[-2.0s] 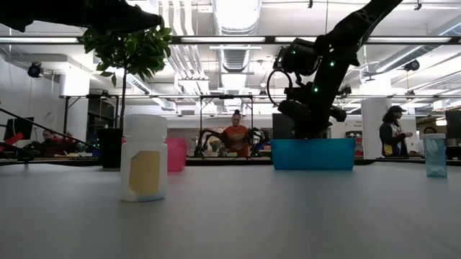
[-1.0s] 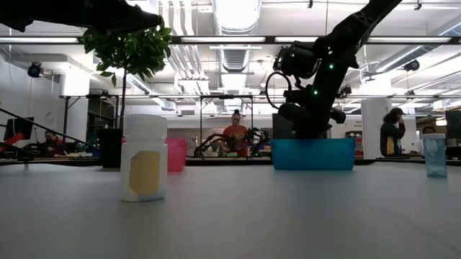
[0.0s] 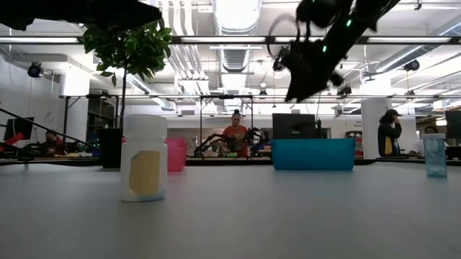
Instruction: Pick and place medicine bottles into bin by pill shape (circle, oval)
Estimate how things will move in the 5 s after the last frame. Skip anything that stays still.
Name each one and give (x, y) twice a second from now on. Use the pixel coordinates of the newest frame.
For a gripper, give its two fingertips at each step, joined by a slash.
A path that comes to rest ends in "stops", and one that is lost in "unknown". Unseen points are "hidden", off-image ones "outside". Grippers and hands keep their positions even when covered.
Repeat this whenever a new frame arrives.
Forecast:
robot's left gripper: (161, 14)/(158, 12) (168, 32)/(166, 24) (181, 37)/(179, 27) (176, 52)/(178, 31) outside outside outside outside outside outside outside
robot's right gripper: (289, 99)/(297, 99) (288, 51)/(291, 53) (280, 38)/(280, 40) (288, 29)/(288, 28) (295, 32)/(295, 32) stops

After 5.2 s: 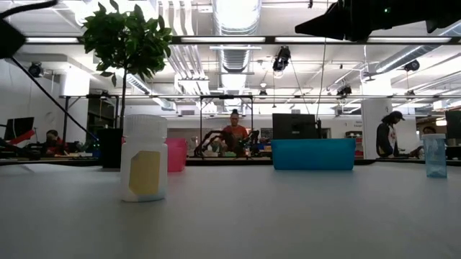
white bottle with pink label: hidden (115, 81) (145, 96) (161, 123) hidden hidden hidden hidden hidden hidden hidden
robot's left gripper: outside (34, 76)/(42, 69) (144, 88)/(149, 84) (156, 109)/(161, 109) (150, 133)/(153, 135) (146, 139)/(150, 141) (146, 138)/(149, 141) (149, 130)/(152, 132) (150, 136)/(154, 137) (146, 138)/(150, 139) (142, 141)/(147, 143)
robot's right gripper: (296, 29)/(296, 29) (295, 33)/(296, 32) (295, 33)/(295, 32) (295, 34)/(296, 34) (295, 39)/(296, 38) stops

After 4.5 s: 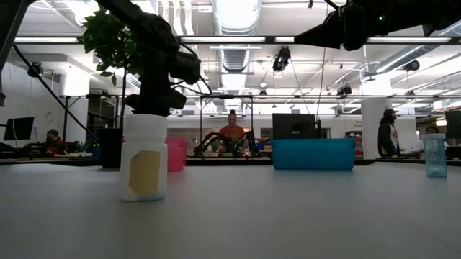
robot's left gripper: (146, 138)/(150, 139) (142, 141)/(147, 143) (143, 139)/(150, 141) (155, 103)/(162, 102) (191, 48)/(190, 38) (188, 20)/(185, 11) (176, 17)/(174, 10) (175, 21)/(171, 13) stops
robot's right gripper: (295, 40)/(296, 39) (295, 40)/(296, 39) (295, 40)/(296, 39) (295, 39)/(296, 39) (296, 43)/(298, 49) (300, 24)/(302, 37) (326, 52)/(334, 62) (387, 77)/(397, 82) (431, 118)/(442, 118) (424, 135)/(436, 135) (426, 135)/(433, 135)

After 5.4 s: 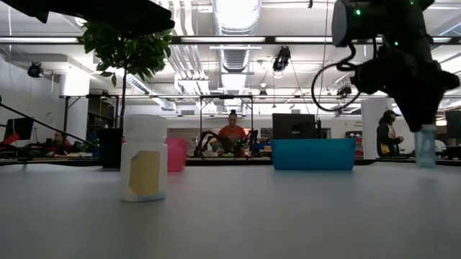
translucent blue pill bottle: (426, 146) (359, 102) (338, 107) (332, 122) (332, 134) (329, 141) hidden hidden hidden hidden hidden
robot's right gripper: (417, 127)/(424, 128) (352, 83)/(359, 86) (339, 92)/(343, 93) (333, 109)/(334, 109) (329, 120)/(330, 120) (327, 130)/(328, 129) (329, 138)/(330, 137) (330, 141)/(331, 140) (330, 135)/(332, 134) (311, 103)/(314, 103) (286, 62)/(288, 67)

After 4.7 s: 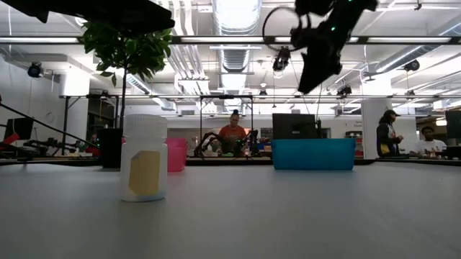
white bottle with yellow label: (144, 158) (144, 158) (144, 158) (144, 158) (144, 158) (144, 158) (144, 158) (144, 158) (144, 158) (145, 158) (180, 97)
robot's left gripper: (174, 22)/(170, 15) (173, 26)/(170, 15) (184, 41)/(181, 25) (199, 37)/(196, 13) (189, 55)/(187, 36) (138, 72)/(114, 48) (146, 117)/(126, 109) (156, 119)/(138, 114) (164, 131)/(148, 128) (161, 132)/(153, 130) (183, 83)/(183, 81)
robot's right gripper: (302, 89)/(306, 91) (290, 50)/(290, 54) (299, 24)/(297, 29) (307, 6)/(303, 9) outside outside stops

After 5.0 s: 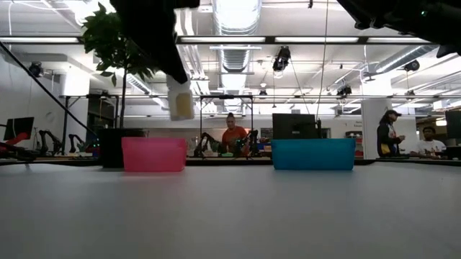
white bottle with yellow label: (180, 97) (166, 123) hidden hidden hidden hidden hidden hidden hidden hidden hidden
robot's left gripper: (183, 83)/(183, 81) (165, 108)/(171, 109) (164, 134)/(170, 135) (167, 143)/(173, 145) (165, 143)/(174, 145) (171, 116)/(179, 116) (197, 56)/(200, 52) (197, 41)/(194, 40) stops
robot's right gripper: outside outside outside/(328, 2) outside/(328, 2) outside/(328, 2) outside/(328, 2) outside/(324, 4) (324, 10)/(321, 23) outside/(343, 22) outside outside

